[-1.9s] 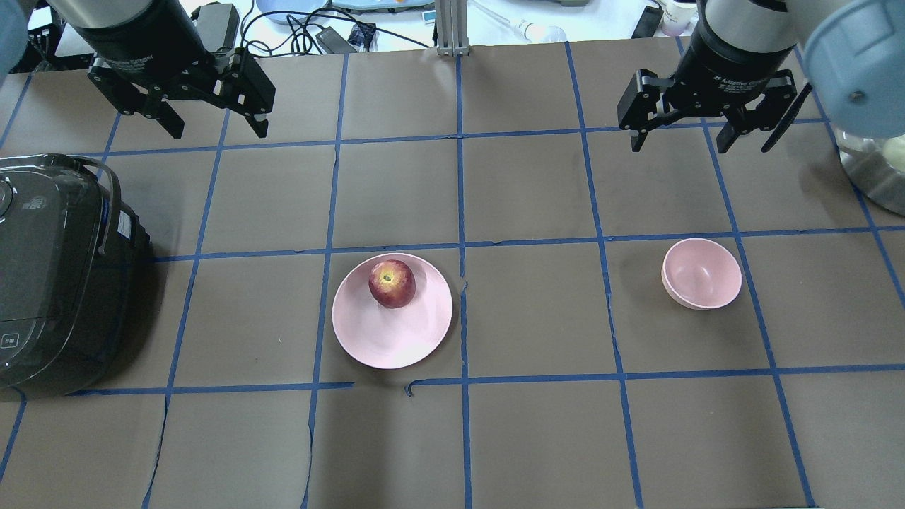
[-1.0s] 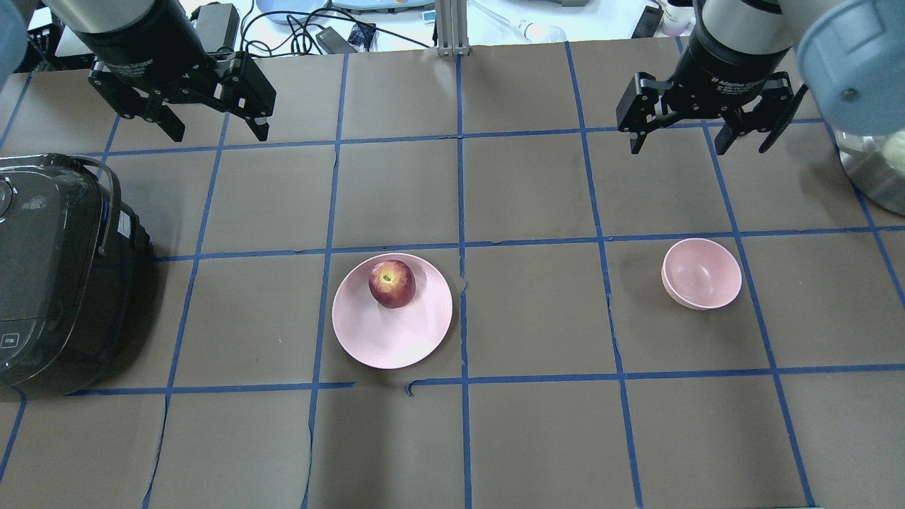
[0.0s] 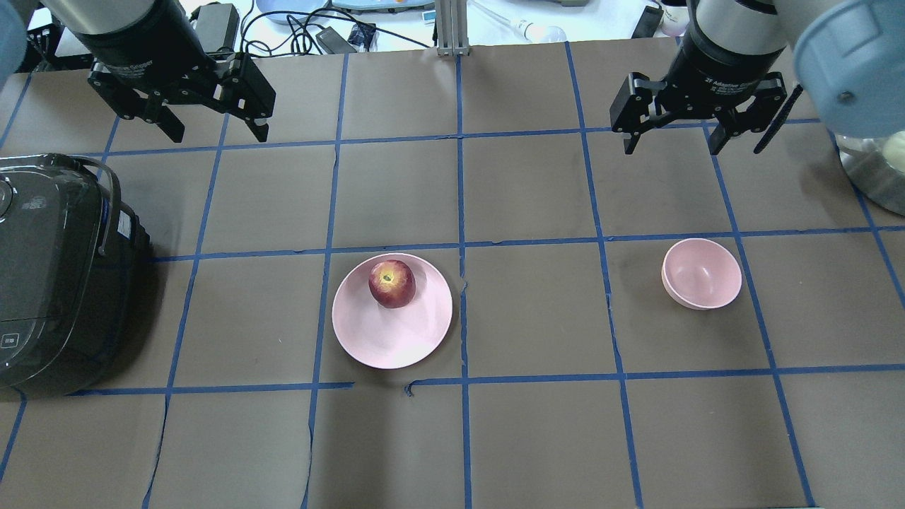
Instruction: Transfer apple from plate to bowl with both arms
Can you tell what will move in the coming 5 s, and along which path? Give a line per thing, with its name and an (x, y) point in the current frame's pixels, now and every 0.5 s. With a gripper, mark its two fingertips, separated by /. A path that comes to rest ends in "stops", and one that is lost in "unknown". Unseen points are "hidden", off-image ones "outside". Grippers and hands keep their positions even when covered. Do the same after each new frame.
red apple: (392, 283) (392, 283) (392, 283) (392, 283) (392, 283) (392, 283) (392, 283) (392, 283) (396, 277) (395, 251) (395, 221)
small pink bowl: (701, 274) (701, 274) (701, 274) (701, 274) (701, 274) (701, 274) (701, 274) (700, 274) (671, 262) (604, 240) (548, 257)
robot's left gripper: (185, 137)/(262, 136) (185, 134)/(263, 133) (179, 134)/(258, 132) (204, 150)/(278, 143) (310, 224)/(371, 212) (346, 272)/(400, 263) (367, 281)/(419, 273) (370, 279)/(421, 276) (375, 281)/(416, 279) (374, 251)/(416, 248) (372, 219)/(417, 215)
robot's right gripper: (631, 149)/(708, 150) (631, 150)/(708, 150) (634, 148)/(711, 148) (700, 143)/(772, 138) (714, 179)/(773, 175) (684, 255)/(734, 248) (700, 268)/(748, 258) (709, 273)/(739, 267) (702, 270)/(705, 270) (636, 248)/(639, 248) (574, 267)/(577, 267)

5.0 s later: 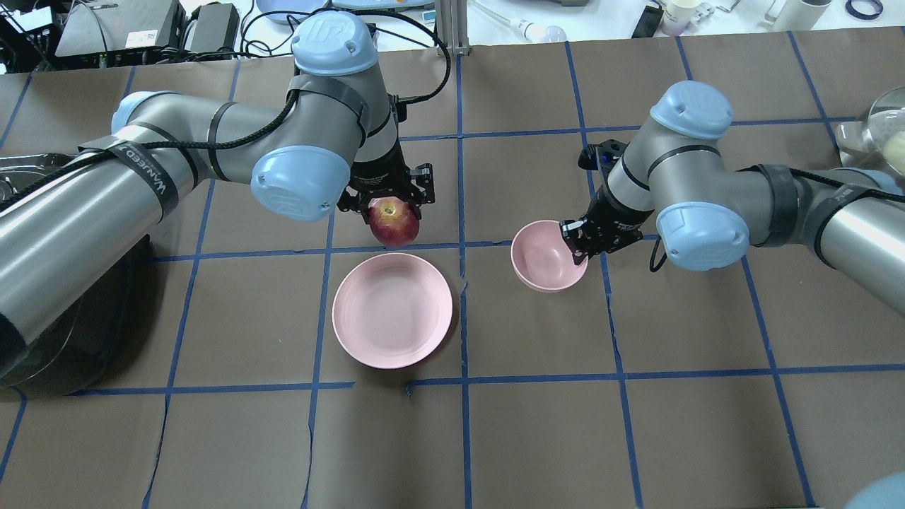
red apple: (394, 221) (396, 221) (404, 224) (457, 248) (498, 261) (532, 274) (544, 278) stops
small pink bowl: (549, 256) (542, 271) stops
robot's left gripper: (372, 220)/(417, 215) (374, 220)/(418, 214) (380, 223)/(424, 214) (433, 249)/(476, 236) (498, 273)/(539, 255) (517, 281)/(556, 262) (519, 282)/(557, 263) (519, 267)/(569, 246) (497, 234)/(559, 229) (425, 233)/(498, 230) (289, 181)/(366, 176)
robot's right gripper: (575, 265)/(578, 265) (568, 282)/(570, 282) (559, 249)/(589, 254) (590, 177)/(645, 187) (660, 140)/(723, 143) (697, 132)/(763, 137) (700, 131)/(767, 135) (707, 128)/(776, 132) (714, 121)/(787, 122) (661, 134)/(736, 130) (655, 142)/(733, 137)

